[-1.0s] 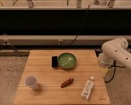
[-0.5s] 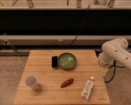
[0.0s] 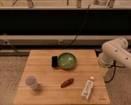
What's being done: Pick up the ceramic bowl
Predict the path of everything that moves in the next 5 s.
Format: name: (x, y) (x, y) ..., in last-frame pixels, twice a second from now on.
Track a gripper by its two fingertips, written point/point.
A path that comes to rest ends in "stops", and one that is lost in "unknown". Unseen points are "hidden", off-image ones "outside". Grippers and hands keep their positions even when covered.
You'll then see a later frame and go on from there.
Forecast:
robot's right gripper: (101, 76)/(97, 61) (100, 75)/(96, 60) (95, 73)/(90, 58) (91, 71)/(85, 57) (87, 70)/(80, 57) (85, 71)/(77, 58) (83, 71)/(75, 59) (81, 72)/(72, 61) (79, 72)/(70, 61) (77, 72)/(69, 62) (77, 73)/(68, 63)

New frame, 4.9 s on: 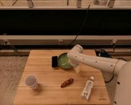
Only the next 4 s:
robot's right gripper: (77, 73)/(68, 63) (76, 73)/(68, 64) (76, 73)/(68, 64) (76, 73)/(68, 64) (77, 74)/(69, 65) (74, 71)/(71, 68) (73, 67)/(72, 67) (74, 65)/(73, 65) (74, 63)/(73, 62)

